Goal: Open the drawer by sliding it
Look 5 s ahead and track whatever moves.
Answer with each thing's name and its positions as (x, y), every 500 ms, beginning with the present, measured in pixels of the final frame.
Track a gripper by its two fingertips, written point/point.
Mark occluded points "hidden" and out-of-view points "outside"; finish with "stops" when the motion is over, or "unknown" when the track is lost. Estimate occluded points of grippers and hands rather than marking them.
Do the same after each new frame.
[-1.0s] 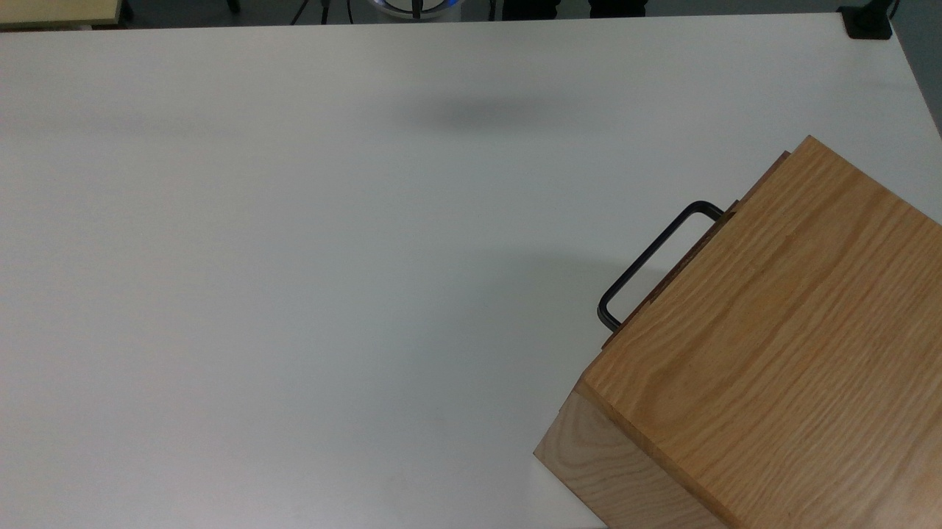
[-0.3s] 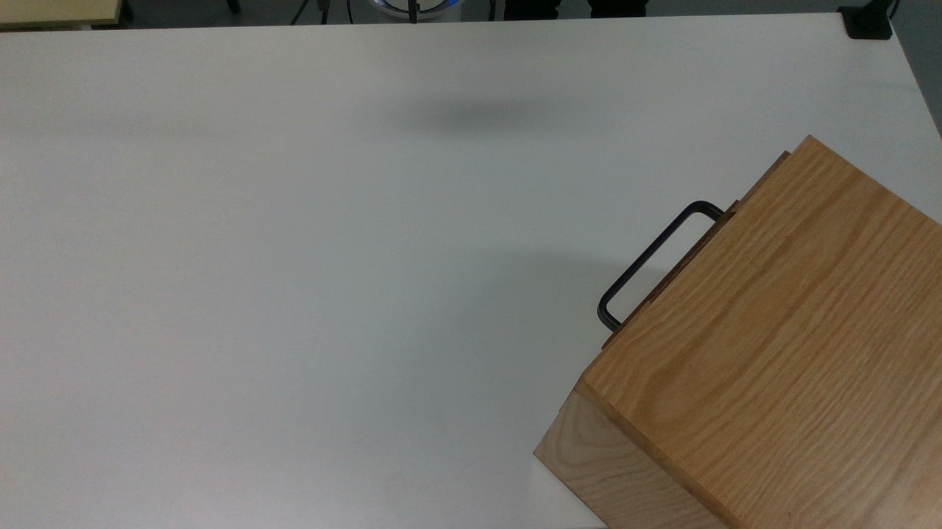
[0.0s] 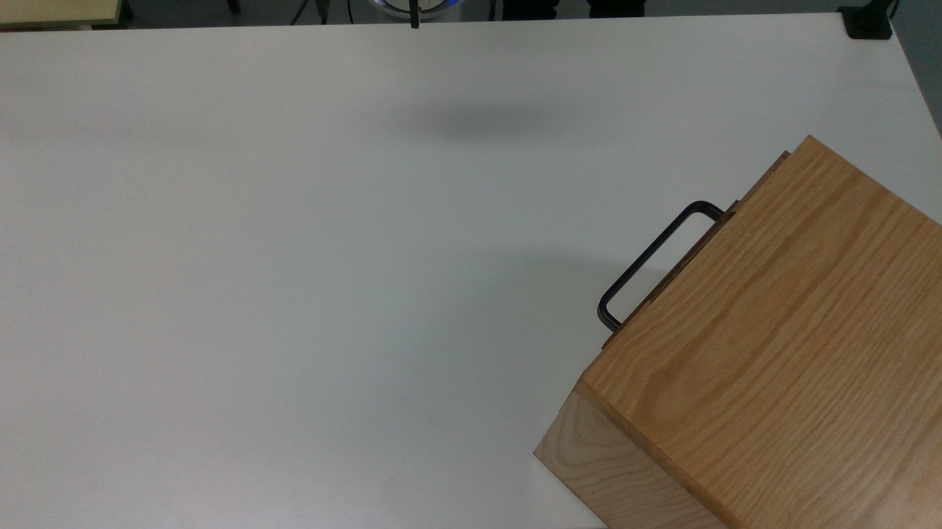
wooden drawer with black handle: (779, 363) (779, 363) (779, 363) (779, 363) (779, 363) (779, 363) (779, 363) (773, 358) (745, 337) (694, 298) (635, 253)
gripper: (332, 15)/(415, 26) (441, 93)/(521, 110) (540, 177)/(610, 195) (613, 227)/(676, 238) (631, 246)/(667, 252) (638, 255)/(661, 259) (644, 262)/(655, 263) (643, 262)/(654, 264) (612, 239)/(623, 242) (562, 203)/(572, 206) (505, 165)/(514, 169)

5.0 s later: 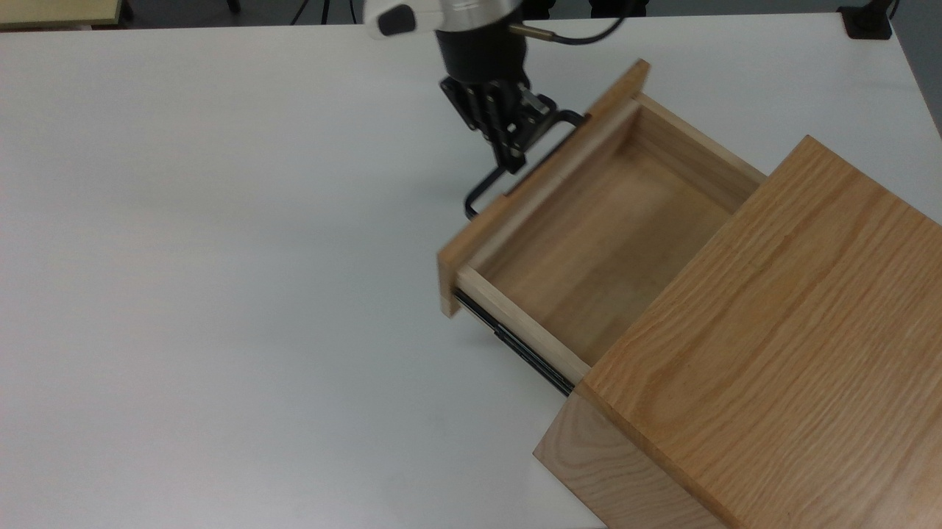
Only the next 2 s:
wooden drawer with black handle: (639, 256) (582, 216) (568, 207) stops
gripper: (510, 168)/(518, 171) (440, 141)/(452, 147) (374, 81)/(427, 112) (294, 3)/(369, 21) outside/(357, 17)

